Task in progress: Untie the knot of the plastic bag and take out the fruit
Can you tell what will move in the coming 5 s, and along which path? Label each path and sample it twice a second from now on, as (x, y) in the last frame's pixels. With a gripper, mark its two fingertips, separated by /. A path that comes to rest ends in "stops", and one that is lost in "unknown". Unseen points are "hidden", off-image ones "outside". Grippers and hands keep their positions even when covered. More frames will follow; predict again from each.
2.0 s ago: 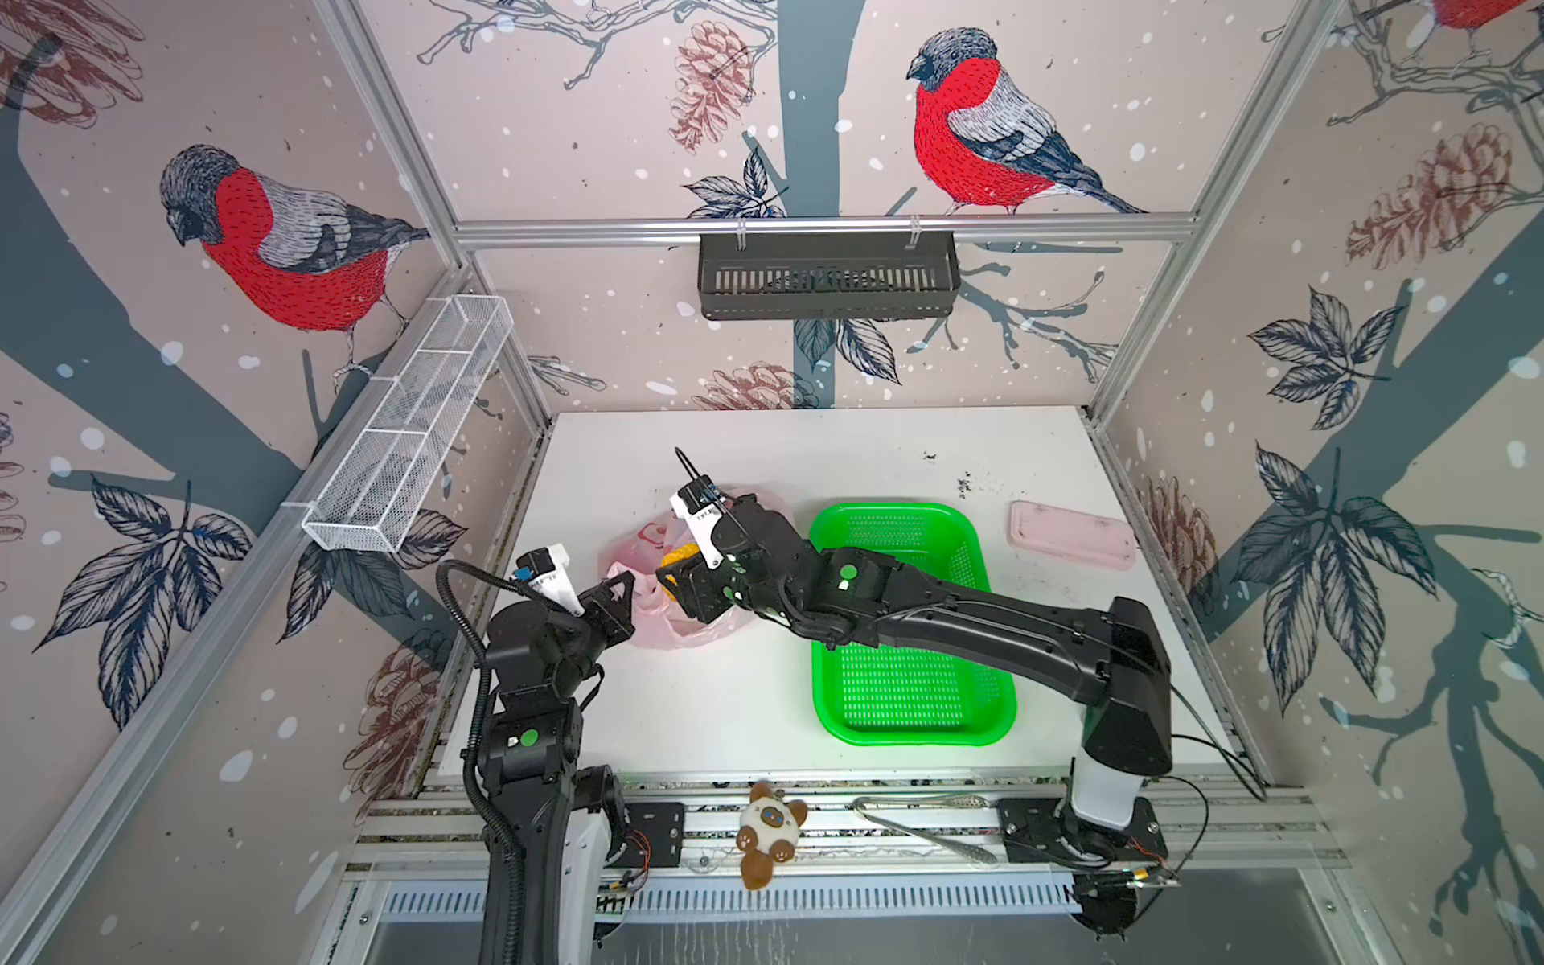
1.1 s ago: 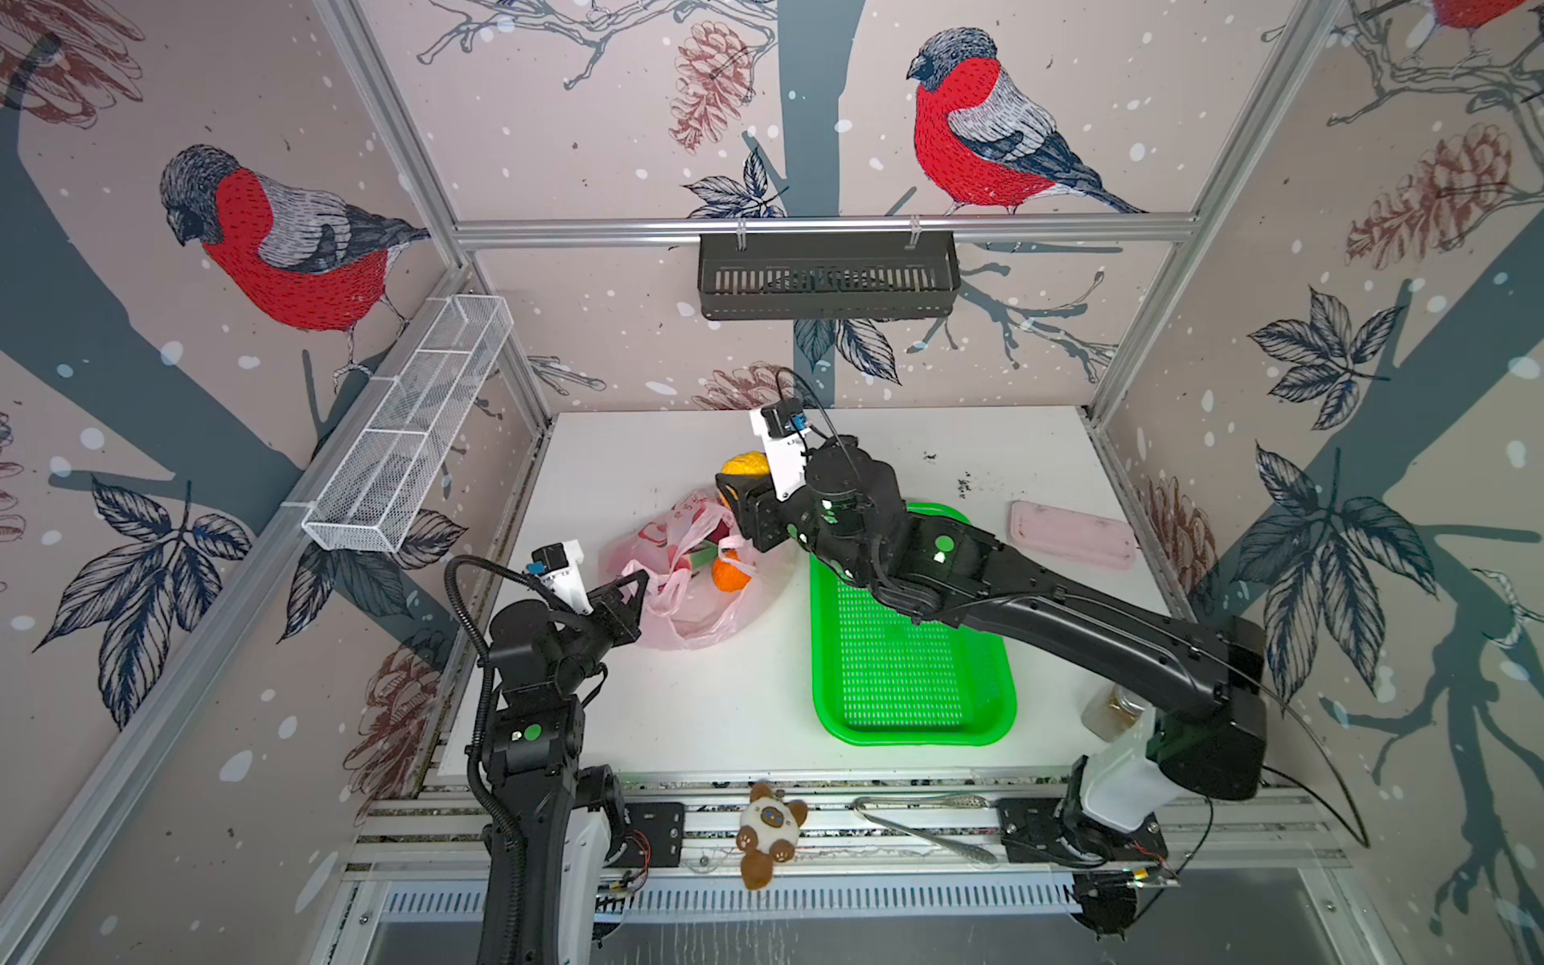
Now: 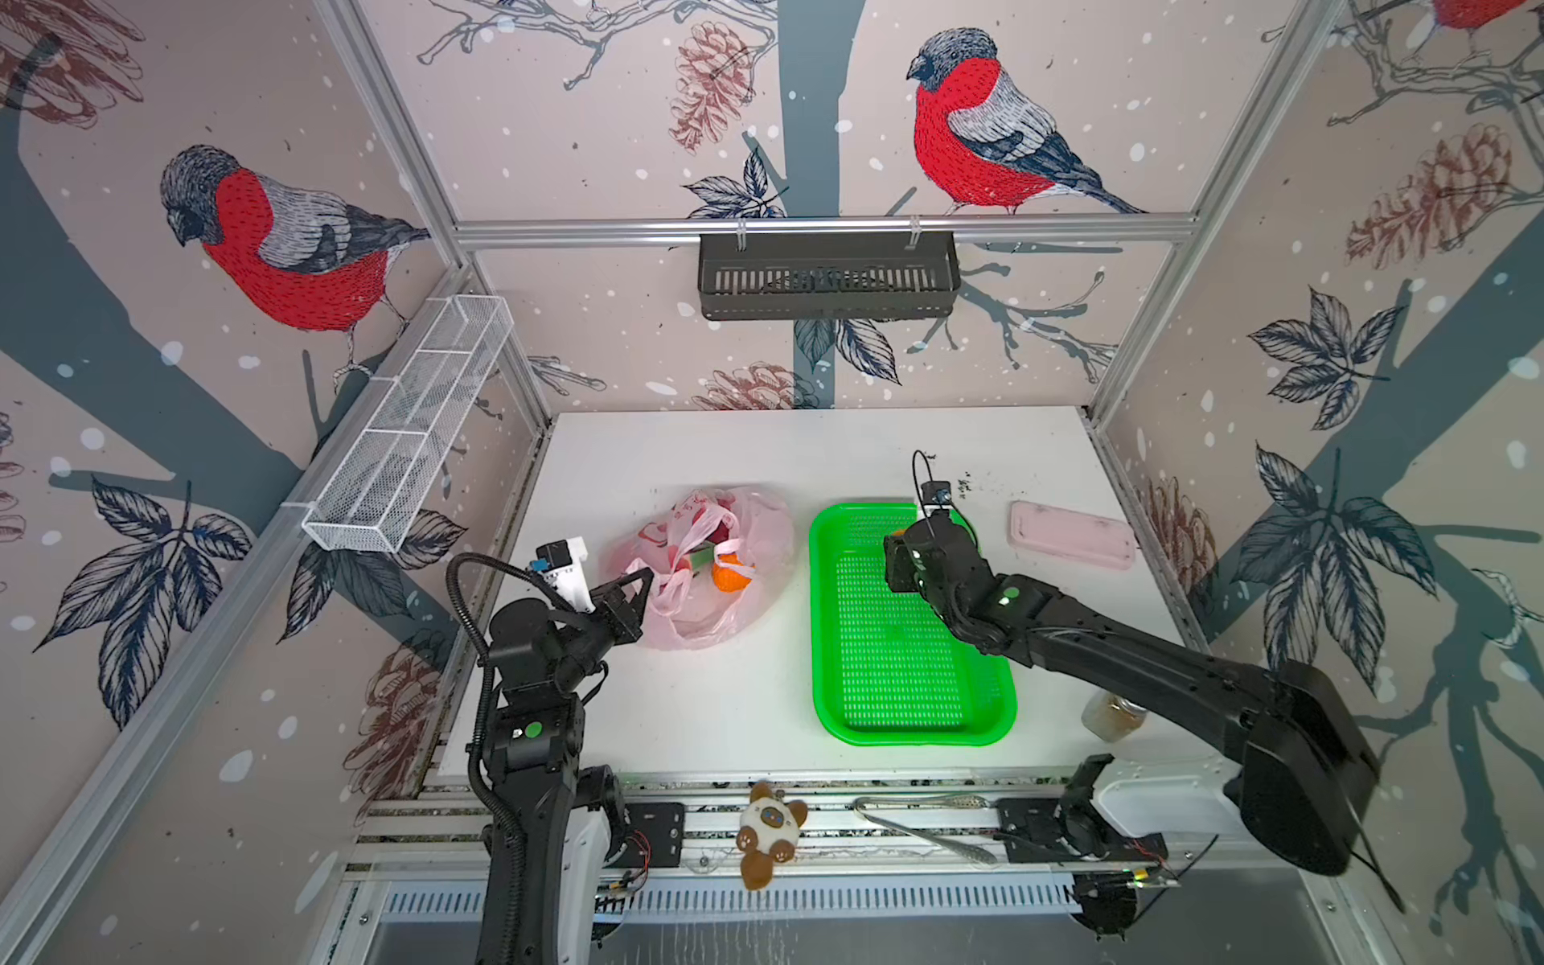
robot's right gripper: (888, 541)/(921, 541) (867, 551)/(899, 551) (844, 544)/(874, 544) (831, 550)/(860, 549) (826, 552)/(863, 551) (825, 552)/(867, 551) (829, 549)/(875, 547) (831, 538)/(881, 535) (805, 582)/(838, 569) (724, 638)/(743, 625) (688, 592)/(706, 583)

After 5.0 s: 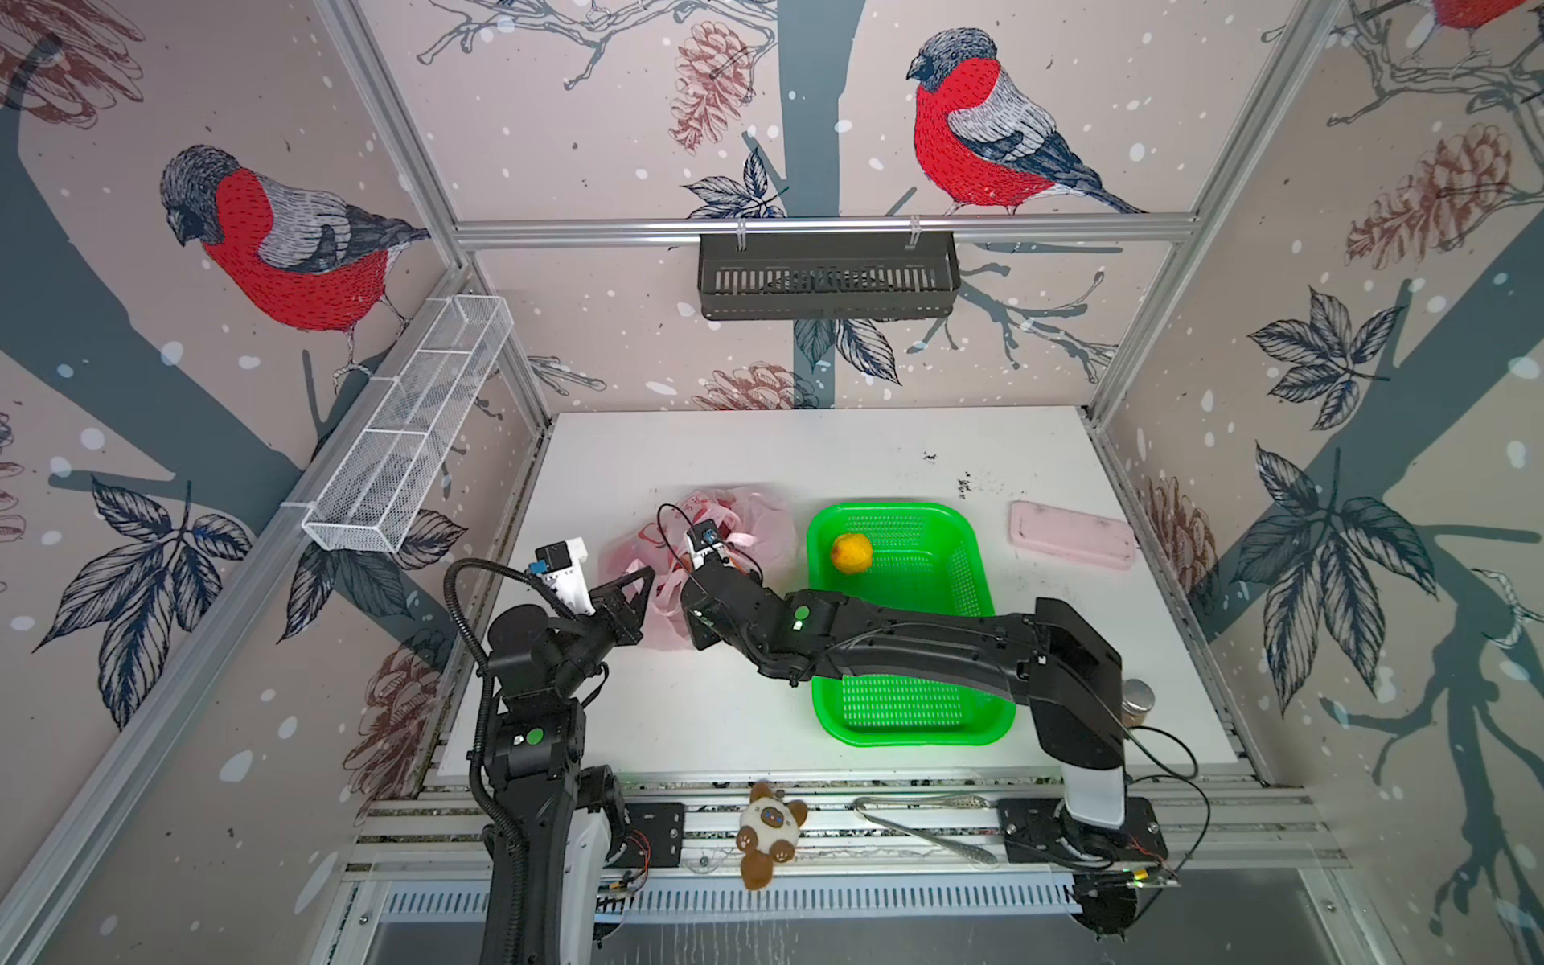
orange fruit: hidden hidden hidden hidden hidden hidden hidden hidden hidden (731, 574) (765, 573)
robot's right gripper: (688, 592)/(706, 583) (695, 577)/(718, 569) (702, 578)/(741, 566) (698, 565)/(746, 554) (707, 556)/(758, 550) (718, 555)/(759, 553) (729, 559)/(755, 557) (715, 574)/(747, 568) (705, 584)/(738, 576) (713, 578)/(747, 569) (749, 579)/(784, 571)

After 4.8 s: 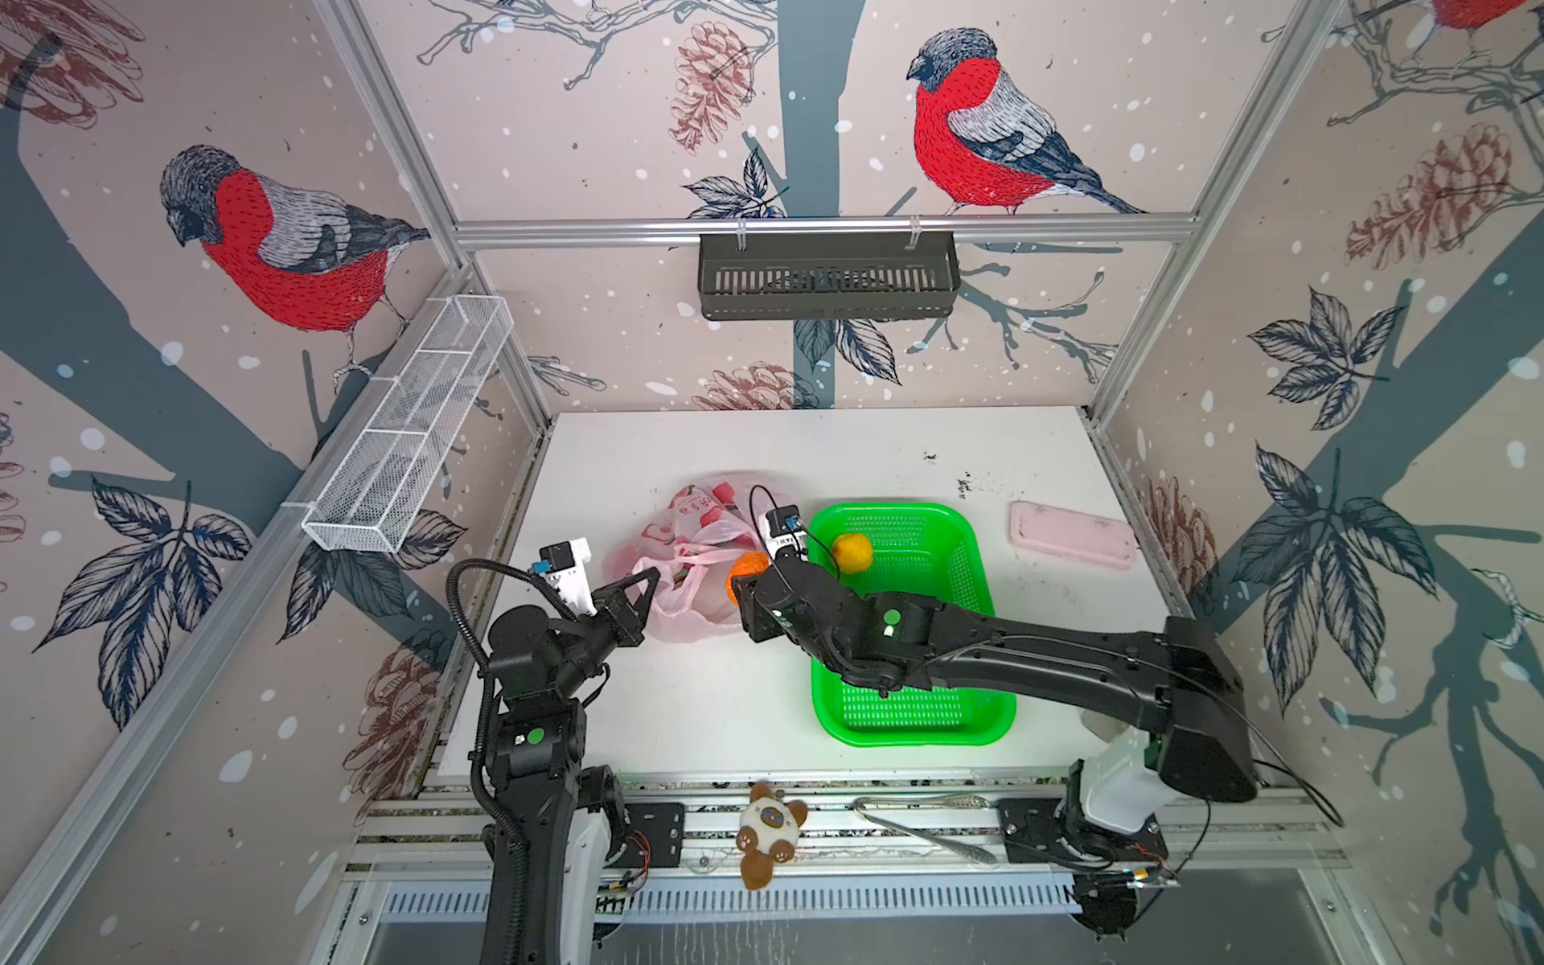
orange fruit: (750, 574) (794, 569) (846, 569) (890, 568) (905, 565) hidden hidden hidden hidden hidden (902, 552)
robot's right gripper: (735, 581)/(770, 572) (778, 575)/(813, 568) (833, 570)/(867, 569) (897, 563)/(929, 569) (894, 557)/(925, 563) (885, 554)/(916, 559) (886, 555)/(916, 559) (880, 550)/(918, 555) (876, 542)/(922, 548) (852, 544)/(898, 544) (743, 595)/(778, 584)

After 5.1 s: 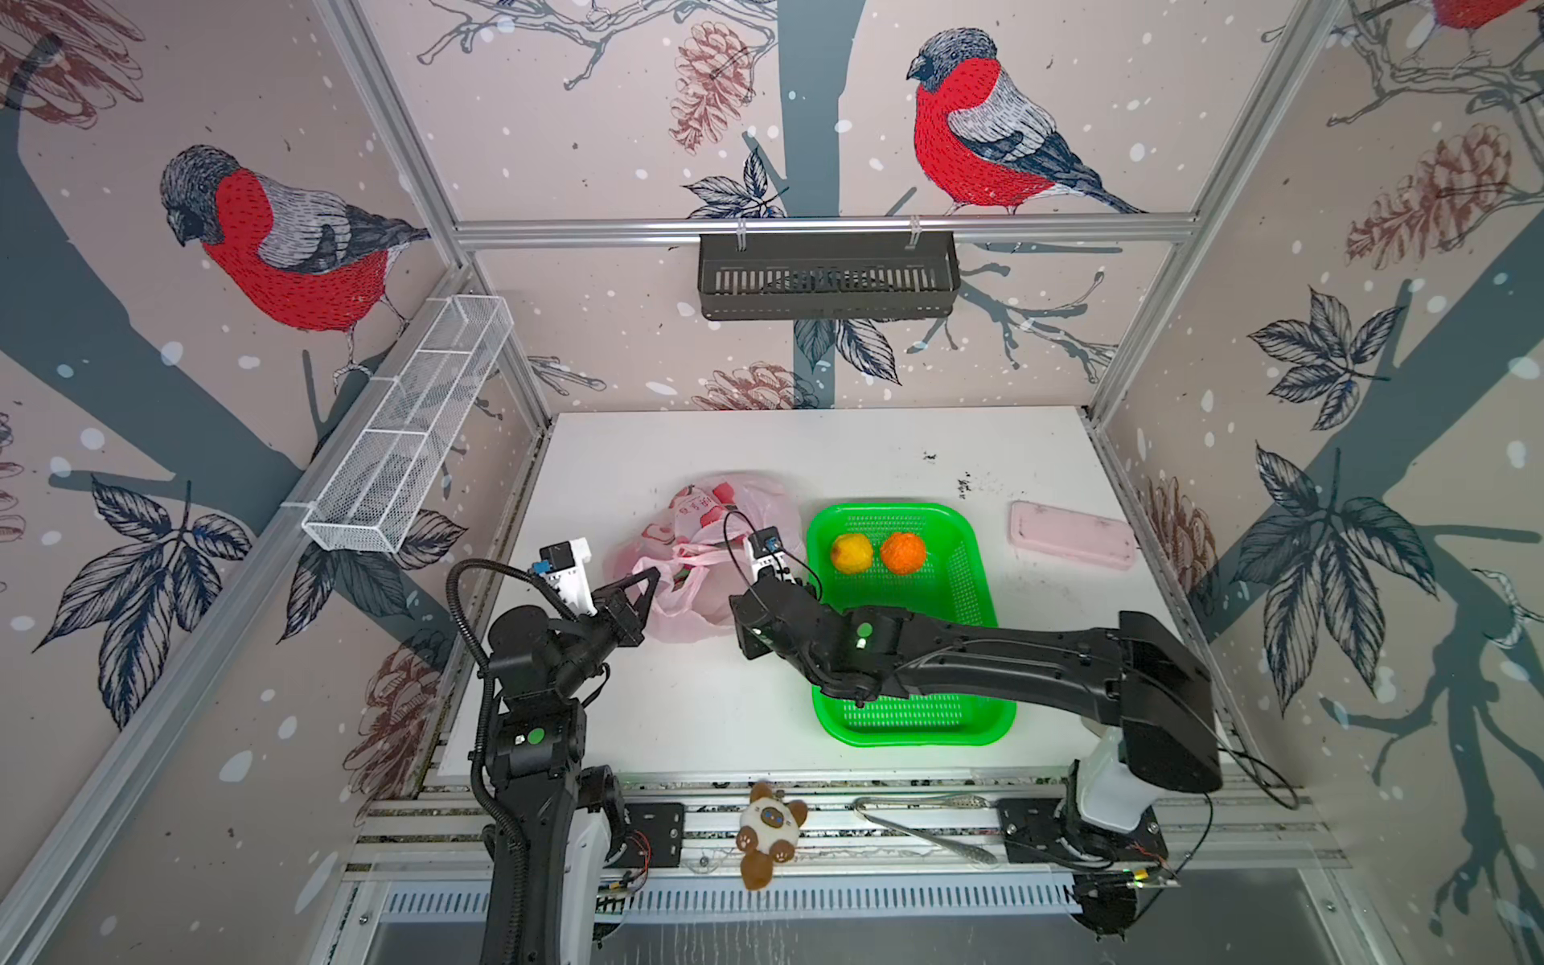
robot's left gripper: (656, 571)/(657, 571) (651, 565)/(652, 565) (659, 591)/(660, 591) (662, 603)/(662, 603) (659, 597)/(660, 596) (650, 591)/(651, 590) (630, 582)/(631, 581) (618, 577)/(620, 577) (624, 583)/(625, 583) (640, 589)/(641, 589) (653, 597)/(654, 597)
robot's right gripper: (731, 599)/(764, 587) (704, 596)/(730, 588) (705, 560)/(736, 558) (715, 535)/(749, 539) (726, 526)/(762, 533) (694, 585)/(733, 580) (652, 640)/(686, 619) (678, 577)/(712, 562) (685, 570)/(716, 565) (686, 565)/(714, 573) (674, 556)/(704, 572)

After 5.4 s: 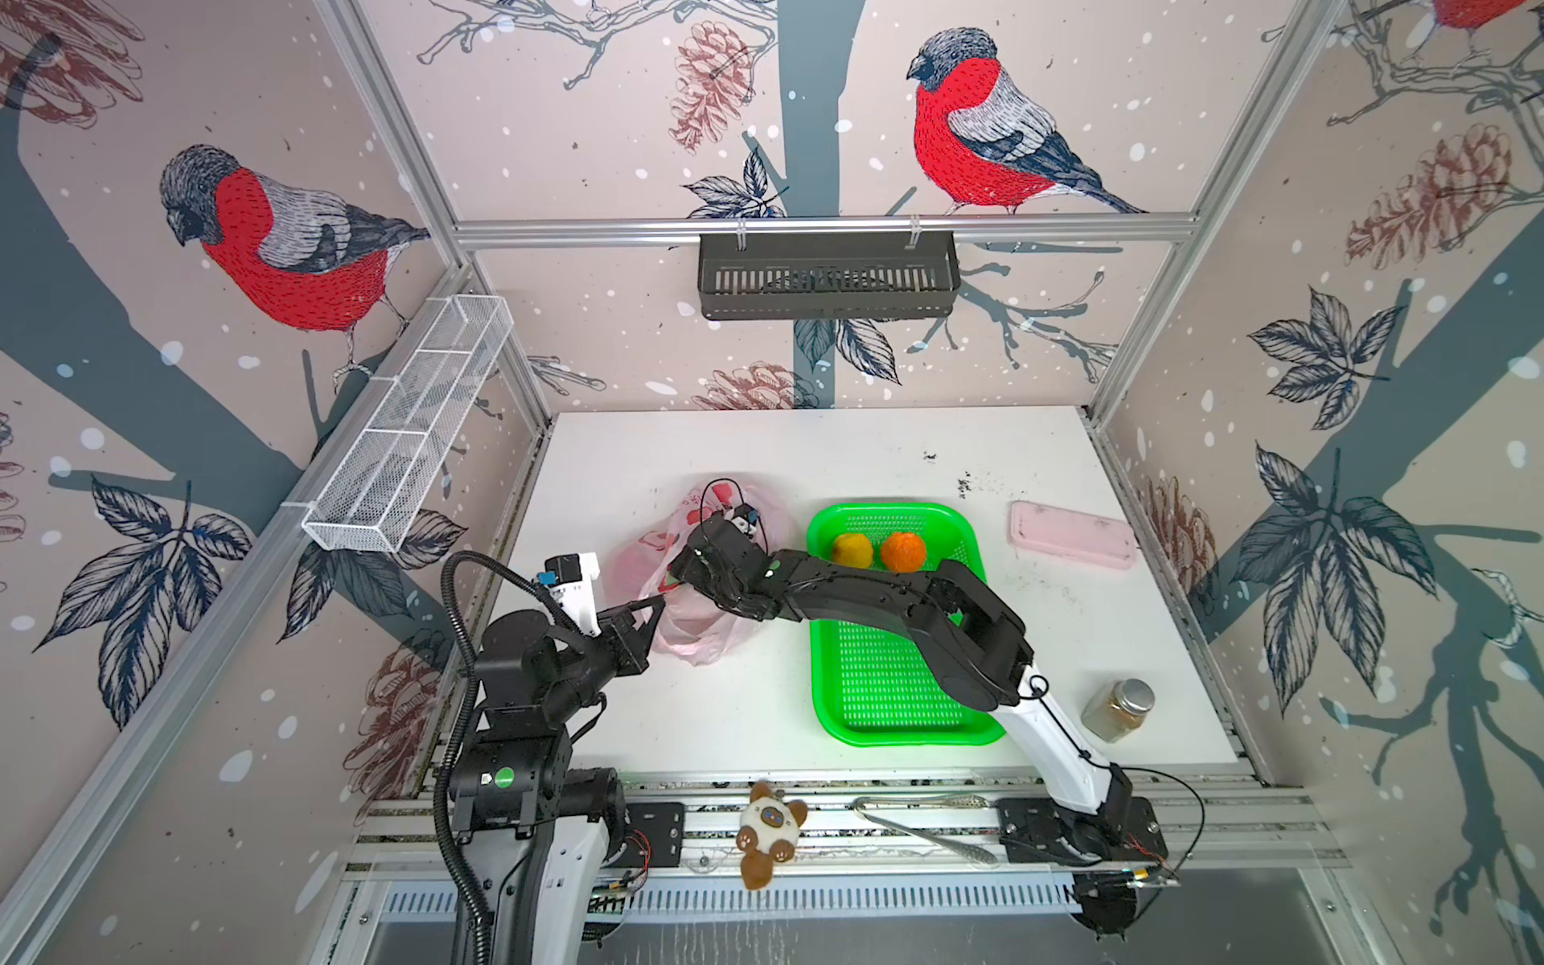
red and green dragon fruit: hidden hidden hidden hidden (692, 555) (690, 557) (656, 574) (654, 586) (662, 584) (673, 581) (676, 581)
robot's left gripper: (662, 599)/(663, 599) (673, 603)/(673, 603) (682, 608)/(682, 608) (684, 611)/(685, 611) (678, 602)/(679, 602) (666, 597)/(667, 596) (636, 584)/(637, 584) (619, 588)/(620, 587) (634, 615)/(635, 614) (653, 630)/(654, 629) (656, 633)/(657, 632)
robot's right gripper: (672, 558)/(704, 577) (677, 551)/(702, 572) (680, 546)/(695, 561) (685, 542)/(693, 553) (691, 540)/(695, 544) (694, 531)/(700, 533) (608, 601)/(617, 599) (671, 588)/(688, 585) (676, 563)/(702, 568) (673, 554)/(698, 567) (668, 549)/(690, 564)

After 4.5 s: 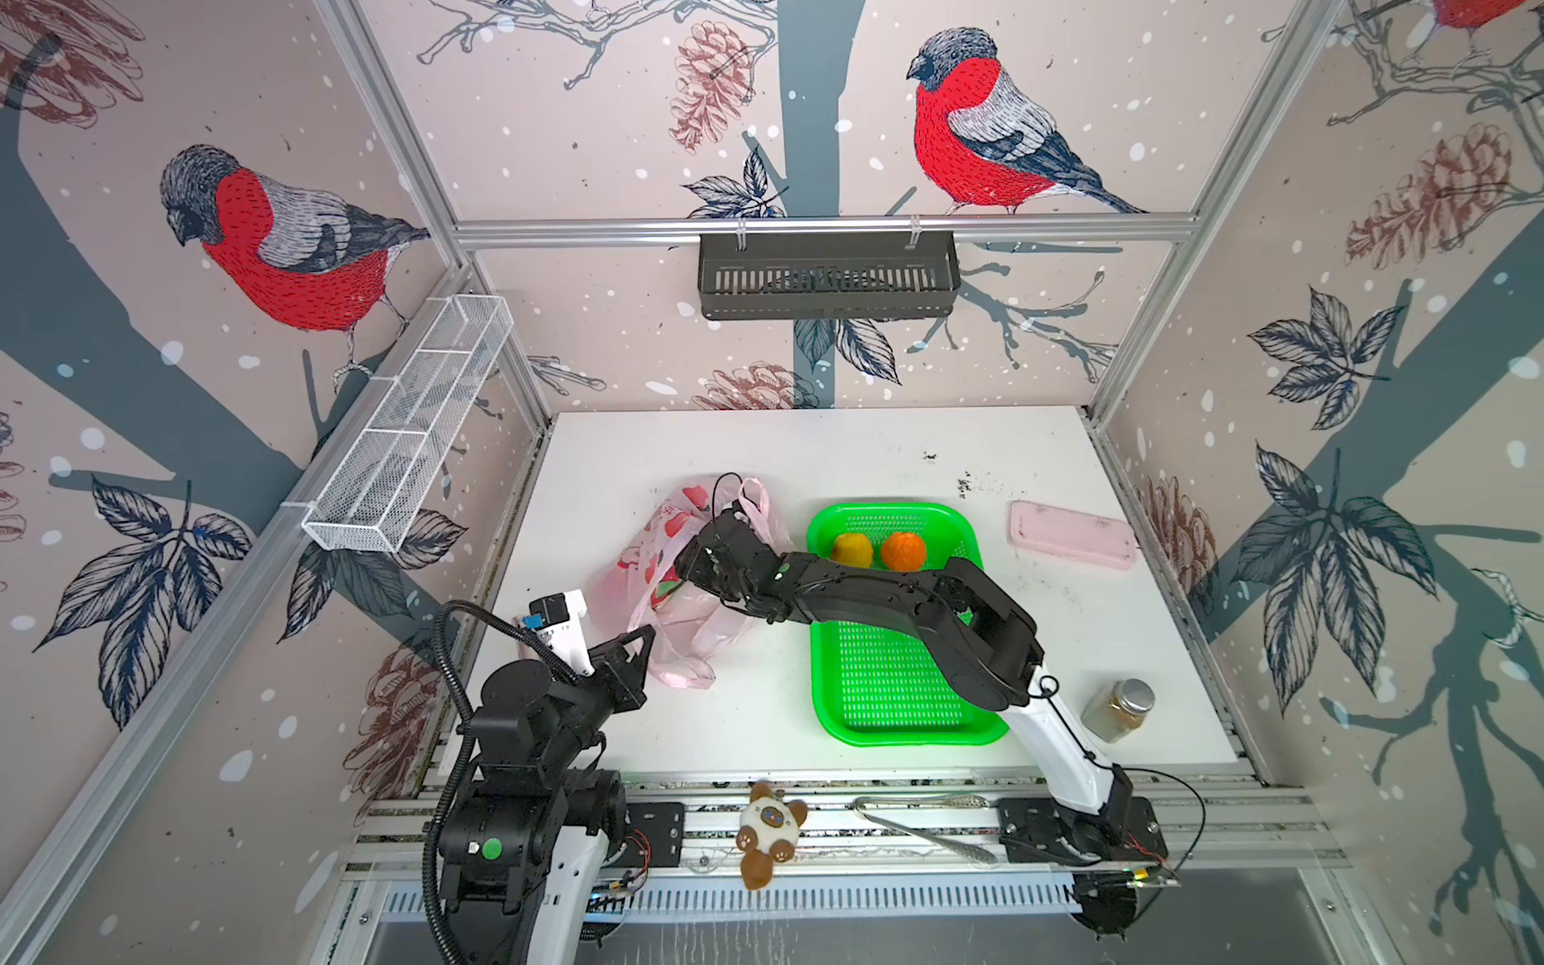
pink plastic bag: (685, 577) (685, 578) (685, 579) (684, 579) (683, 578) (685, 574) (689, 568) (696, 563) (703, 562) (715, 566) (727, 571)
red and green dragon fruit: (673, 581) (676, 581) (678, 581) hidden hidden hidden (692, 581) (717, 558) (730, 563) stops
robot's left gripper: (652, 629)/(652, 629) (656, 632)/(657, 632) (661, 638)/(662, 637) (666, 644)/(667, 644) (669, 646)/(669, 646) (659, 640)/(660, 639) (651, 628)/(652, 628) (645, 624)/(646, 624) (653, 613)/(654, 613) (670, 600)/(670, 600) (671, 606)/(672, 606)
robot's right gripper: (673, 555)/(700, 568) (668, 549)/(690, 564) (672, 552)/(692, 570) (672, 551)/(687, 568) (673, 547)/(680, 557) (683, 545)/(685, 548) (683, 533)/(684, 534) (715, 532)/(717, 533) (721, 530)/(730, 534) (699, 551)/(737, 557) (701, 607)/(743, 599)

